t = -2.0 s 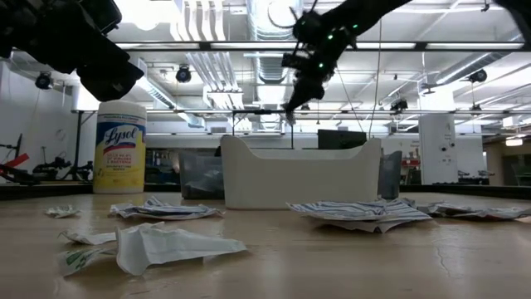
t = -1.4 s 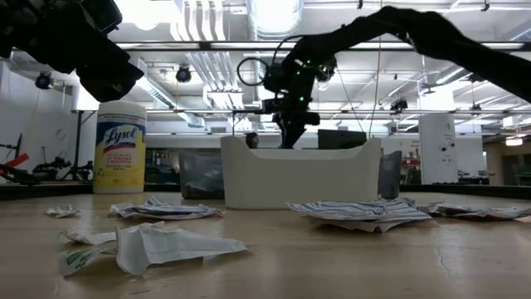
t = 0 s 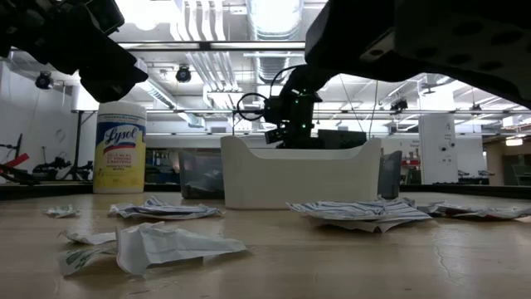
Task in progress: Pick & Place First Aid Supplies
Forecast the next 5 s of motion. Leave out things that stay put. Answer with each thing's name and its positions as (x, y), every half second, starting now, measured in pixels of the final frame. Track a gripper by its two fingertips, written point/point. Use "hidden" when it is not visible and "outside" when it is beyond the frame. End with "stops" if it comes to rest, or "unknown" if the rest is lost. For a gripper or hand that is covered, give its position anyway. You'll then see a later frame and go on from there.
robot's left gripper: (145, 76)/(136, 63) (145, 76)/(136, 63) (144, 76)/(134, 64) (130, 69)/(115, 55) (126, 68)/(110, 54) (122, 67)/(104, 52) (121, 68)/(103, 53) (117, 69)/(99, 54) (116, 68)/(97, 53) stops
robot's right gripper: (292, 181)/(292, 181) (287, 161)/(285, 161) (302, 100)/(301, 102) (335, 38)/(334, 42) (401, 45)/(400, 51) (429, 106)/(424, 113) (449, 157)/(443, 163) (451, 179)/(448, 184) (447, 193)/(449, 196) (442, 201)/(445, 202) (454, 202)/(457, 204)

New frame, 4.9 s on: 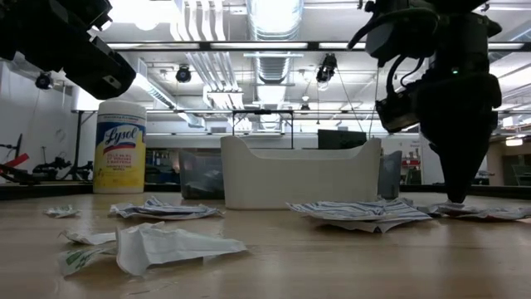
crumpled wrapped bandage: (448, 207) (453, 206) (459, 205) (469, 204) (485, 200) (476, 160) (404, 77) (346, 33) (309, 58) (286, 99) (278, 142)
robot's left gripper: (114, 67)/(94, 52) (114, 67)/(94, 52) (114, 67)/(94, 52) (114, 67)/(94, 52) (114, 67)/(94, 52) (114, 67)/(94, 52) (114, 67)/(94, 52) (114, 67)/(94, 52) (115, 68)/(96, 52) (123, 72)/(107, 56) (123, 72)/(107, 56)
robot's right gripper: (453, 202)/(455, 204) (456, 207)/(459, 208) (469, 221)/(472, 219) (482, 220)/(484, 218) (488, 217)/(489, 216) (493, 167)/(493, 167) (397, 70)/(397, 70) (350, 28)/(350, 28) (313, 53)/(313, 53) (292, 101)/(292, 101) (285, 139)/(285, 139)

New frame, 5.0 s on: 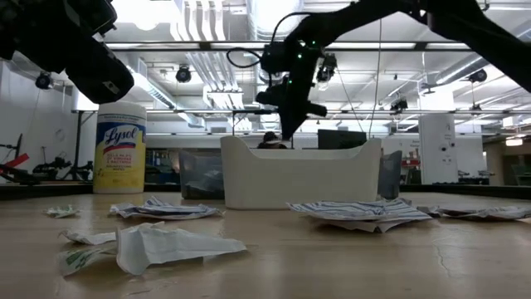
robot's right gripper: (285, 139)/(285, 139) (295, 159)/(295, 159) (296, 167)/(296, 167) (295, 167)/(297, 167) (292, 124)/(295, 125) (312, 70)/(313, 70) (371, 54)/(371, 54) (442, 69)/(442, 69) (450, 111)/(450, 111) (463, 139)/(462, 140) (472, 165)/(461, 171)

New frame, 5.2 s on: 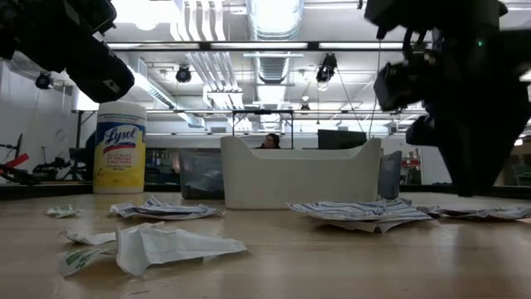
white packet with red print: (471, 213) (471, 213) (471, 213) (472, 213) (473, 213) (475, 198) (477, 182) (467, 146) (402, 47) (324, 35) (316, 80)
robot's right gripper: (477, 193)/(464, 196) (464, 212)/(455, 212) (452, 212)/(448, 212) (457, 212)/(450, 212) (463, 221)/(458, 220) (461, 217)/(459, 217) (462, 216)/(462, 216) (455, 160)/(455, 160) (377, 37)/(377, 37) (315, 40)/(315, 40) (314, 75)/(314, 75)

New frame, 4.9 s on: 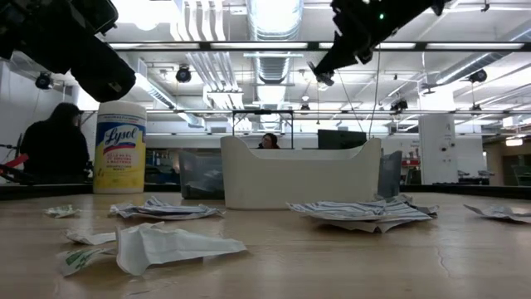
white packet with red print: (320, 74) (301, 105) (284, 133) hidden hidden hidden hidden hidden hidden hidden hidden
robot's right gripper: (315, 72)/(315, 72) (296, 94)/(296, 94) (283, 135)/(283, 135) (280, 166)/(280, 166) (281, 173)/(281, 173) (281, 173)/(281, 173) (283, 132)/(283, 132) (298, 57)/(298, 57) (363, 28)/(363, 28) (434, 70)/(434, 70) (458, 116)/(458, 116)

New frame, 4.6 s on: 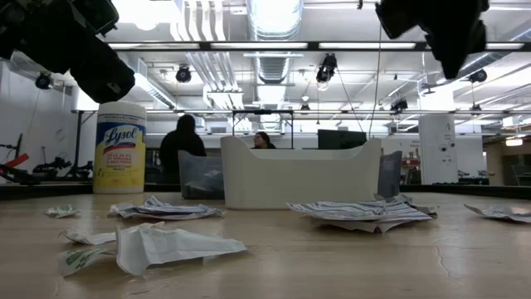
crinkled white packet: (501, 213) (501, 213) (501, 213) (501, 213) (503, 213) (506, 212) (495, 194) (462, 121) (411, 61) (354, 29) (330, 49)
robot's right gripper: (449, 79)/(449, 79) (465, 123)/(465, 123) (488, 135)/(492, 137) (500, 171)/(517, 175) (511, 222)/(524, 221) (516, 225)/(521, 225) (494, 211)/(495, 211) (460, 120)/(460, 121) (413, 50)/(413, 50) (356, 33)/(356, 33) (329, 47)/(329, 47)

